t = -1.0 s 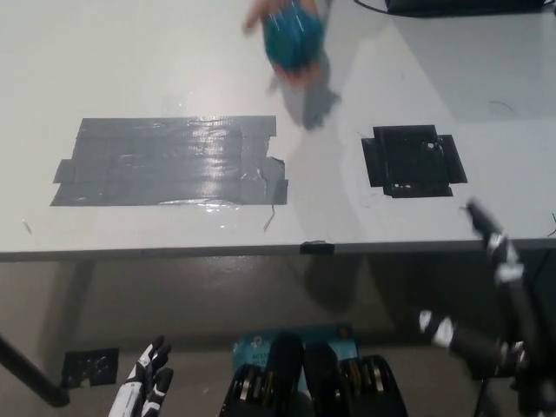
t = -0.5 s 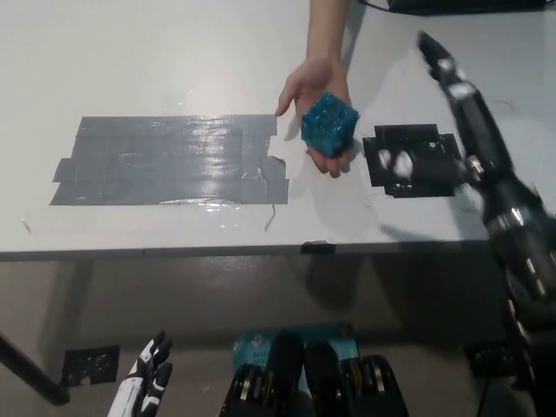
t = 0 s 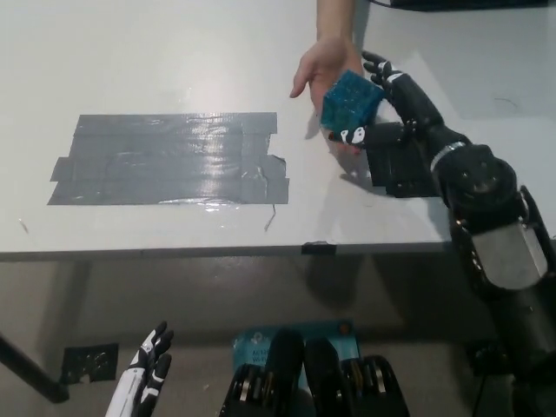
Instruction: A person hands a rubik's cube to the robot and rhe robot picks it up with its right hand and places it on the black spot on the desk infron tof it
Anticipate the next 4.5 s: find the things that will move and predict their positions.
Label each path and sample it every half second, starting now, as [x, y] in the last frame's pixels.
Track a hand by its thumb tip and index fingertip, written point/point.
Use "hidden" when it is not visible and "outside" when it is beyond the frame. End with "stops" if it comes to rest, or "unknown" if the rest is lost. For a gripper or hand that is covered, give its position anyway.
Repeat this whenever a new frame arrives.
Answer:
blue wrapped cube: [352, 104] [354, 106] [359, 94] [387, 79] [427, 70] [421, 126] [429, 141] [431, 142] [431, 142] [421, 142]
human hand: [292, 96]/[340, 149] [301, 96]/[345, 159] [308, 76]/[350, 146] [307, 56]/[320, 79] outside outside outside outside outside outside
left robot hand: [167, 355]/[164, 322] [167, 351]/[164, 318] [175, 346]/[165, 309] [174, 346]/[164, 310] [175, 347]/[163, 311] [175, 349]/[162, 314] [176, 346]/[162, 312] [178, 345]/[164, 310] [178, 338]/[166, 303] [169, 341]/[169, 308]
right robot hand: [330, 136]/[363, 54] [319, 126]/[355, 53] [325, 94]/[363, 40] [353, 80]/[395, 22] [394, 66]/[430, 23] [391, 125]/[429, 76] [395, 68]/[452, 17] [398, 35]/[479, 5] [412, 213]/[478, 78] [374, 385]/[422, 295]

